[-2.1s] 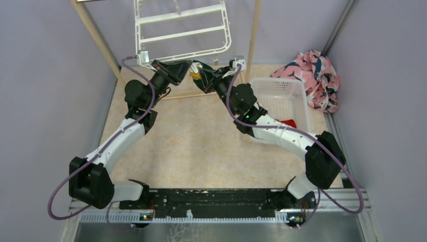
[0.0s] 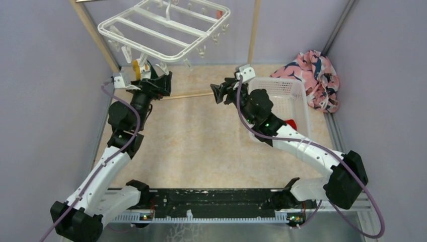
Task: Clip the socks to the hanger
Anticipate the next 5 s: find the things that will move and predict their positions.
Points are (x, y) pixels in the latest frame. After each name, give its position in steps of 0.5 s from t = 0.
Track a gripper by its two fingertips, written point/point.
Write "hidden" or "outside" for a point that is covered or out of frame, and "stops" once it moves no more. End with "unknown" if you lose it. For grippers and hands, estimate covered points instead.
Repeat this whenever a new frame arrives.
dark green dotted sock: (143, 72) (158, 75) (173, 79) (175, 83) (174, 90) (176, 88) (176, 84) (174, 89) (177, 84) (172, 85) (170, 88)
left gripper: (171, 72)/(169, 78) (177, 74)/(175, 79) (184, 75)/(181, 80) (184, 75)/(181, 79) (177, 72)/(175, 77) (166, 70)/(164, 75) (167, 69)/(165, 75) (171, 68)/(170, 73) (171, 68)/(170, 73) (170, 69)/(169, 74) (180, 70)/(181, 74)
right gripper: (211, 84)/(215, 86) (205, 78)/(212, 77) (199, 72)/(210, 67) (201, 67)/(208, 63) (202, 65)/(208, 62) (203, 73)/(214, 65) (202, 76)/(216, 66) (196, 72)/(210, 62) (197, 66)/(205, 61) (198, 66)/(205, 62) (195, 68)/(202, 63)

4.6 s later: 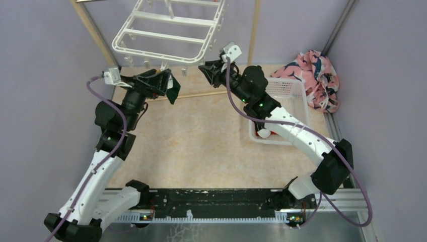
white clip hanger: (170, 30) (169, 30) (169, 30) (169, 30) (166, 29) (161, 29) (158, 28) (157, 26) (160, 26) (171, 28) (171, 29)
dark green dotted sock: (171, 86) (169, 89) (170, 89) (171, 86) (168, 82) (171, 82) (168, 81) (162, 79) (158, 79) (159, 86) (163, 89)
left gripper: (170, 70)/(169, 75) (182, 70)/(184, 74) (188, 70)/(193, 72) (189, 69)/(193, 71) (190, 66)/(195, 69) (191, 65)/(195, 68) (193, 62)/(196, 64) (192, 59)/(195, 63) (191, 60)/(193, 64) (169, 65)/(182, 69) (162, 69)/(183, 77)
right gripper: (198, 67)/(206, 62) (194, 68)/(202, 63) (192, 69)/(199, 64) (193, 69)/(199, 64) (194, 69)/(199, 65) (195, 68)/(198, 65) (196, 68)/(198, 64) (193, 68)/(195, 65) (191, 69)/(193, 65) (189, 72)/(191, 68) (189, 74)/(191, 70)

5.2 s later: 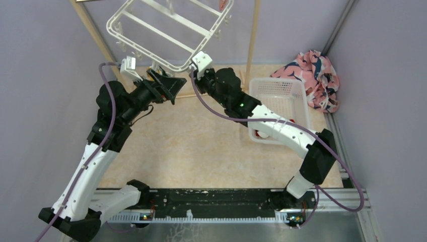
dark green dotted sock: (165, 88) (162, 86) (168, 89) (170, 91) (161, 85) (160, 82) (157, 82) (165, 84) (166, 85) (161, 83) (161, 83)
left gripper: (164, 70)/(186, 80) (181, 67)/(195, 73) (187, 61)/(192, 64) stops
right gripper: (189, 74)/(191, 70) (195, 72)/(197, 68) (189, 75)/(192, 70) (189, 75)/(192, 70) (187, 76)/(191, 70) (187, 76)/(189, 70) (186, 78)/(189, 72) (187, 83)/(193, 78) (190, 84)/(198, 80) (187, 81)/(194, 74) (187, 80)/(193, 73)

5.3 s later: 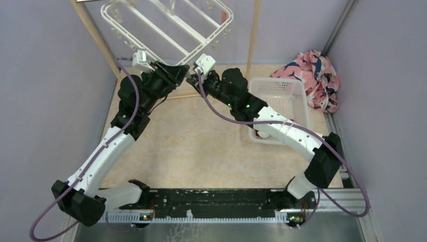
white clip hanger: (168, 25) (179, 26) (184, 26) stops
dark green dotted sock: (155, 82) (158, 79) (159, 75) stops
black striped sock: (262, 123) (262, 123) (262, 123) (262, 123) (262, 123) (261, 123) (261, 113) (258, 101) (239, 99) (222, 114) (219, 129)
right gripper: (186, 80)/(193, 74) (186, 80)/(193, 74) (187, 79)/(193, 73) (208, 82)/(214, 76) (241, 94)/(248, 93) (256, 107)/(261, 109) (258, 104)/(261, 107) (258, 94)/(260, 98) (235, 90)/(237, 93) (213, 104)/(215, 107) (207, 121)/(210, 124)

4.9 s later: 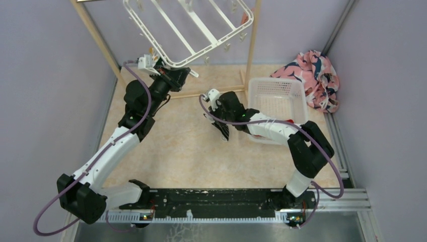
black striped sock: (220, 125) (218, 136) (218, 139) (218, 139) (218, 139) (219, 137) (219, 127) (213, 108) (203, 94) (203, 91) (203, 89)
right gripper: (209, 116)/(211, 119) (205, 129)/(208, 131) (202, 131)/(207, 135) (199, 128)/(206, 134) (200, 129)/(206, 135) (203, 129)/(207, 133) (208, 117)/(210, 120) (207, 97)/(209, 100) (199, 82)/(200, 85) (200, 79)/(201, 82) (201, 78)/(202, 80)

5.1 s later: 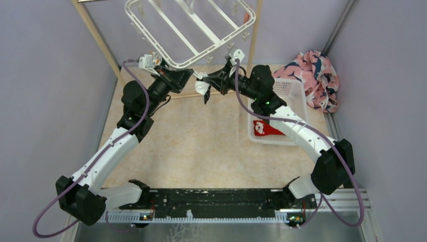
dark green dotted sock: (163, 75) (163, 75) (167, 78) (173, 83) (174, 84) (178, 85) stops
black striped sock: (203, 89) (202, 88) (202, 88) (203, 88) (206, 88) (210, 87) (218, 85) (221, 83) (217, 81) (215, 84) (216, 86)
left gripper: (191, 68)/(193, 71) (191, 68)/(194, 70) (189, 68)/(197, 72) (186, 69)/(201, 76) (184, 70)/(202, 77) (182, 70)/(198, 76) (180, 75)/(194, 78) (180, 79)/(193, 81) stops
right gripper: (201, 78)/(202, 80) (202, 77)/(203, 80) (204, 75)/(203, 79) (207, 71)/(203, 78) (211, 68)/(204, 79) (222, 67)/(212, 78) (219, 71)/(209, 80) (208, 71)/(200, 81) (204, 68)/(196, 75) (201, 69)/(197, 74) (202, 72)/(199, 76)

